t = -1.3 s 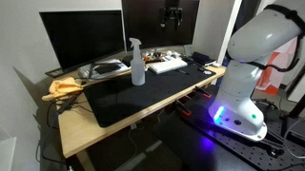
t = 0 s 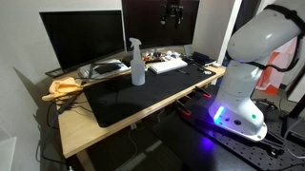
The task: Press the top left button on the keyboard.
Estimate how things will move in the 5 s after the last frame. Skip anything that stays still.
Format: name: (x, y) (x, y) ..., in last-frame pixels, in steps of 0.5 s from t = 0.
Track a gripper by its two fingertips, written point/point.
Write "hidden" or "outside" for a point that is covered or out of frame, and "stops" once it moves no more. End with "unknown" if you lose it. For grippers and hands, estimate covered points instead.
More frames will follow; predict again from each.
gripper: (175, 28)/(164, 29) (173, 28)/(161, 28) (167, 33)/(157, 34) (161, 39)/(158, 40) (160, 42)/(160, 42) (160, 43)/(160, 43) (161, 49)/(160, 49) (159, 53)/(159, 53) (158, 56)/(157, 57) (155, 60)/(155, 60) (154, 62)/(154, 62)

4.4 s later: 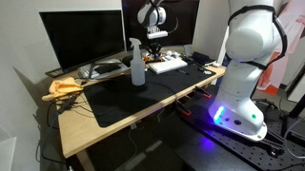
gripper: (155, 59)/(155, 59) (154, 62)/(154, 62) (153, 63)/(153, 63) (152, 64)/(152, 64) (152, 65)/(152, 65) (152, 65)/(152, 65) (152, 65)/(152, 65) (152, 64)/(152, 64) (153, 57)/(153, 57) (157, 49)/(157, 49) (162, 44)/(161, 45)

